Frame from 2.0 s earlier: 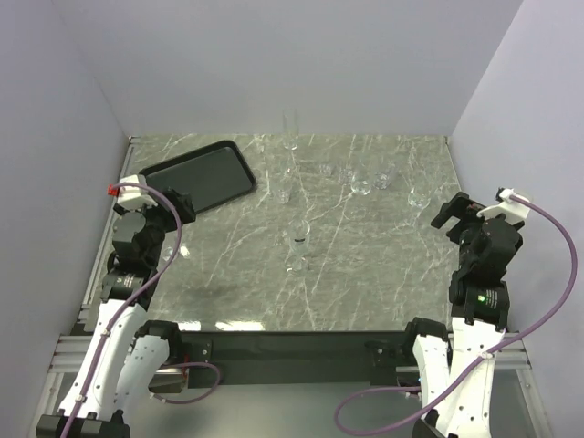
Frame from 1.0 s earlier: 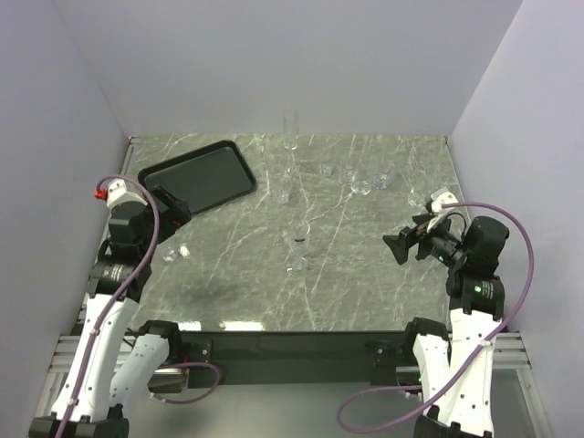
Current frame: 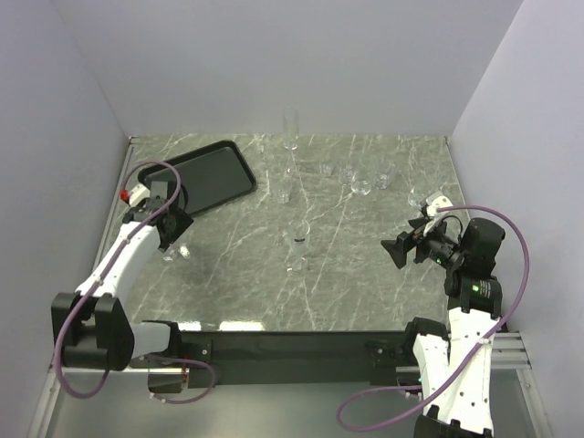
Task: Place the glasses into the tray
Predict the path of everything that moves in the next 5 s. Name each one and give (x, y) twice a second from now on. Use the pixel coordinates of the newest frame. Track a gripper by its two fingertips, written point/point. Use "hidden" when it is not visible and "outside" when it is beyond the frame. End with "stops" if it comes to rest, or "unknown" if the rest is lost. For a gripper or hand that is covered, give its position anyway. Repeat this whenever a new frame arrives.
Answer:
small clear tumbler: (170, 253) (170, 253) (173, 248) (173, 229) (162, 196) (153, 182) (151, 173) (152, 175) (152, 175) (152, 175) hidden
robot's left gripper: (167, 243)/(183, 226) (170, 244)/(180, 233) (175, 239)/(176, 238) (174, 219)/(176, 218) (168, 187)/(169, 186) (156, 170)/(157, 169) (154, 165)/(155, 164) (154, 167)/(159, 163) (150, 165)/(164, 152) (146, 156)/(168, 137) (190, 187)/(210, 181)

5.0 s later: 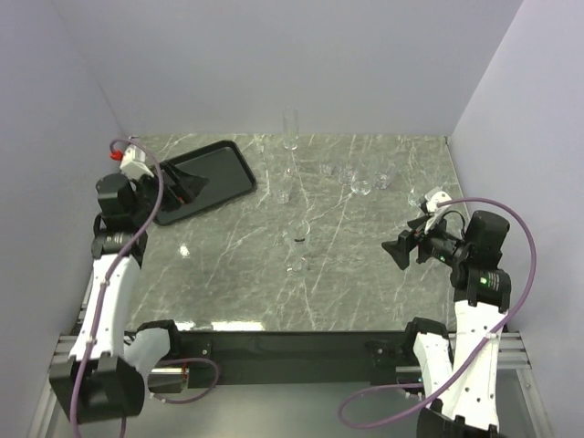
clear stemmed wine glass: (298, 245) (298, 245) (298, 245) (298, 245) (298, 245) (298, 245) (298, 245) (298, 245) (297, 244) (288, 240) (280, 237)
robot's left gripper: (187, 187)/(207, 179) (227, 208)/(245, 217) (255, 227)/(272, 246) (270, 245)/(287, 270) (274, 243)/(292, 270) (277, 232)/(297, 259) (285, 223)/(306, 249) (289, 218)/(311, 242) (294, 214)/(315, 236) (302, 216)/(315, 231) (294, 215)/(308, 230)
robot's right gripper: (383, 242)/(407, 223) (376, 249)/(396, 229) stops

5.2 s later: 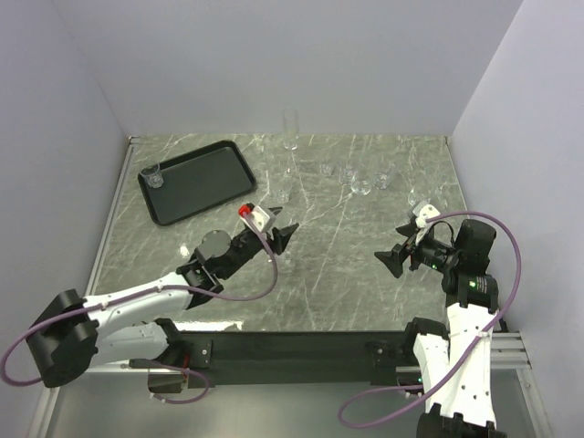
clear stemmed wine glass: (276, 235) (235, 203) (207, 180) (190, 167) (181, 157) (172, 148) (167, 146) stops
robot's left gripper: (282, 208)/(298, 222) (221, 177)/(241, 183) (193, 148)/(212, 149) (172, 140)/(191, 139) (160, 123)/(179, 122) (153, 115)/(171, 113) (152, 122)/(170, 120) (150, 122)/(167, 121) (149, 122)/(167, 121) (145, 125)/(171, 123) (136, 122)/(168, 120)

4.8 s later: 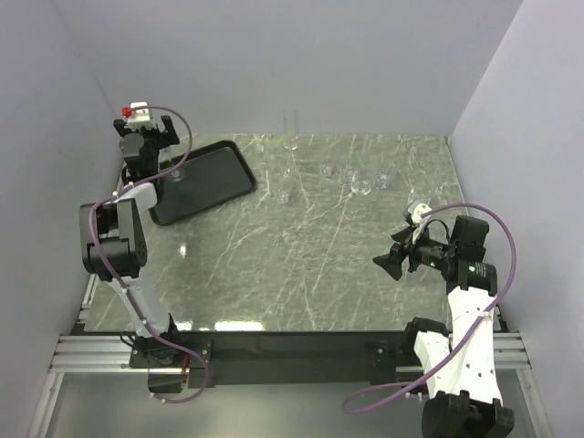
clear champagne flute: (426, 179) (426, 179) (426, 179) (426, 179) (426, 179) (426, 179) (426, 179) (426, 179) (428, 180) (421, 195) (392, 210)
robot's left gripper: (139, 122)/(170, 120) (122, 127)/(156, 121) (133, 174)/(165, 164) (160, 191)/(191, 186) (162, 193)/(193, 188) (164, 193)/(194, 188) (164, 193)/(195, 189) (164, 193)/(195, 189) (164, 193)/(195, 189) (185, 189)/(214, 192) (239, 203)/(259, 224)
robot's right gripper: (374, 258)/(391, 237) (374, 258)/(392, 235) (385, 229)/(407, 208) (417, 193)/(450, 193) (425, 176)/(455, 186) (423, 173)/(450, 182) (418, 175)/(442, 182) (417, 177)/(437, 181) (420, 178)/(439, 181) (417, 189)/(436, 189) (381, 214)/(399, 208)

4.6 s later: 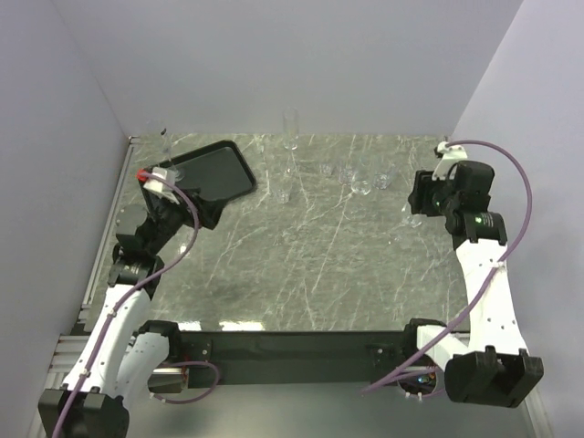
clear champagne flute: (419, 199) (382, 214) (347, 228) (326, 224) (322, 222) (320, 222) (318, 222) (303, 227) (267, 219) (232, 193) (209, 167)
robot's left gripper: (200, 189)/(226, 198) (253, 211)/(272, 233) (295, 232)/(315, 259) (303, 227)/(327, 250) (304, 219)/(331, 241) (307, 218)/(327, 235) (309, 221)/(326, 235) (300, 226)/(317, 240) (272, 208)/(290, 219) (218, 173)/(238, 177) (197, 145)/(217, 145)
robot's right gripper: (410, 198)/(429, 196) (373, 219)/(389, 212) (337, 229)/(350, 219) (317, 228)/(330, 217) (311, 226)/(323, 214) (308, 226)/(321, 214) (307, 225)/(319, 214) (306, 214)/(325, 195) (350, 185)/(375, 168) (376, 188)/(402, 175) (385, 188)/(411, 177)

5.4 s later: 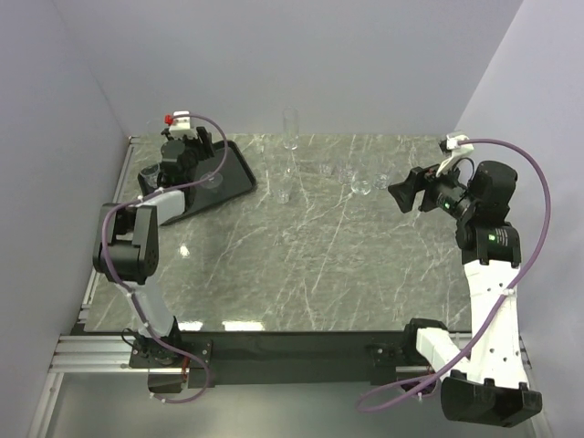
clear champagne flute: (203, 151) (200, 144) (197, 138) stops
robot's left gripper: (192, 134)/(210, 133) (187, 122)/(204, 122) (187, 122)/(205, 122) (186, 123)/(203, 123) (185, 124)/(203, 124) (186, 124)/(203, 124) (184, 126)/(205, 125) (179, 122)/(206, 122) (169, 107)/(200, 107) (154, 135)/(187, 130) (143, 186)/(178, 180)
robot's right gripper: (390, 186)/(416, 177) (397, 183)/(423, 176) (400, 183)/(426, 176) (401, 183)/(426, 176) (401, 183)/(426, 176) (401, 183)/(427, 176) (401, 183)/(427, 176) (403, 184)/(429, 176) (397, 194)/(421, 180) (383, 198)/(403, 183) (358, 187)/(380, 173)

